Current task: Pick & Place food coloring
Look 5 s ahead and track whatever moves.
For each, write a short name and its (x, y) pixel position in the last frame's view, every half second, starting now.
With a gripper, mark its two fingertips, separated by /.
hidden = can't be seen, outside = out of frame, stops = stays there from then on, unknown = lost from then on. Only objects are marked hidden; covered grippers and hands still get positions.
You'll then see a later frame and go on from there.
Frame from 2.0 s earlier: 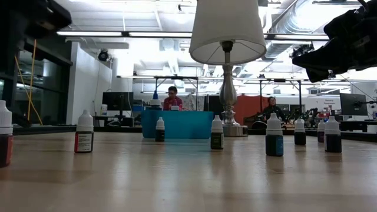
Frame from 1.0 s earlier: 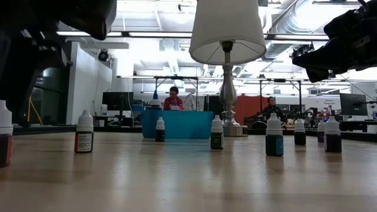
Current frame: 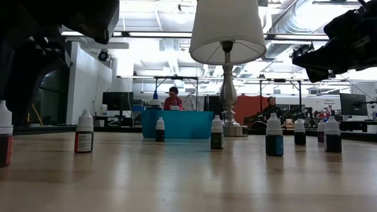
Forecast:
red food coloring bottle: (2, 134) (2, 134) (3, 134) (4, 121) (42, 63) (126, 26) (163, 64) (167, 88) (165, 100) (165, 104) (165, 110)
robot's left gripper: (18, 120)/outside (20, 120)/outside (14, 119)/outside (10, 118)/(4, 117) (42, 26)/(37, 20) (137, 21)/(137, 19) (167, 60)/(168, 60) (169, 89)/(171, 89) (165, 96)/(165, 97) (164, 105)/(164, 105) (162, 114)/(162, 114)

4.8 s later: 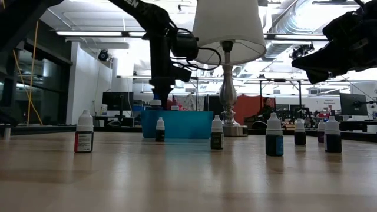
red food coloring bottle: (164, 110) (168, 111) (172, 111) (174, 111) hidden hidden hidden hidden hidden hidden hidden
robot's left gripper: (162, 113)/(162, 113) (162, 114)/(163, 114) (166, 107)/(167, 107) (170, 112)/(171, 112) (170, 117)/(171, 117) (169, 119)/(170, 119) (169, 124)/(170, 124) (167, 122)/(171, 123) (169, 113)/(173, 113) (168, 96)/(171, 96) (158, 76)/(158, 74)

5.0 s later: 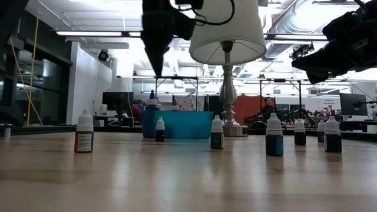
red bottle with white label: (84, 132) (84, 132) (84, 132) (84, 132) (84, 132) (84, 132) (84, 132) (86, 130) (88, 128) (99, 118) (123, 94)
robot's left gripper: (158, 76)/(158, 74) (129, 80)/(121, 76) (96, 93)/(75, 88) (104, 102)/(83, 98) (108, 110)/(89, 106) (98, 111)/(80, 106) (100, 126)/(83, 124) (97, 132)/(82, 131) (92, 131)/(86, 131) (109, 103)/(106, 101) (132, 41)/(129, 37)

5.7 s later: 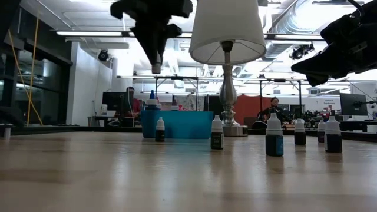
red bottle with white label: (156, 61) (178, 78) (191, 96) (188, 100) hidden hidden hidden hidden hidden hidden hidden
robot's left gripper: (157, 64)/(155, 64) (181, 81)/(178, 81) (186, 98)/(186, 98) (186, 106)/(187, 107) (186, 116)/(188, 117) (180, 120)/(182, 120) (178, 126)/(180, 127) (176, 126)/(181, 127) (176, 120)/(181, 121) (176, 110)/(181, 110) (173, 98)/(176, 97)

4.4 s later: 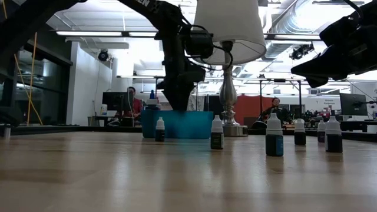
robot's left gripper: (177, 113)/(182, 114) (173, 100)/(177, 100) (171, 92)/(174, 91) (164, 90)/(170, 89) (157, 103)/(166, 103) (156, 109)/(170, 110) (155, 120)/(170, 122) (153, 126)/(166, 130) (155, 127)/(164, 129) (156, 127)/(162, 129) (155, 127)/(159, 128)

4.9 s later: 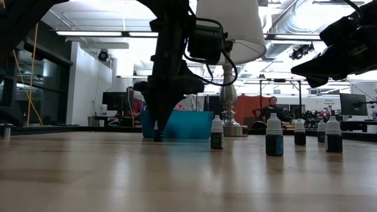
black food coloring bottle: (158, 130) (161, 112) (165, 96) (166, 84) (157, 85) (160, 98) (164, 108) hidden hidden hidden hidden
robot's left gripper: (156, 127)/(159, 128) (159, 111)/(162, 111) (165, 85)/(168, 84) (166, 83)/(169, 82) (155, 84)/(158, 85) (160, 94)/(161, 95) (163, 110)/(165, 110) (166, 115)/(167, 116) (161, 123)/(162, 124) (160, 123)/(162, 124) (163, 120)/(167, 123)

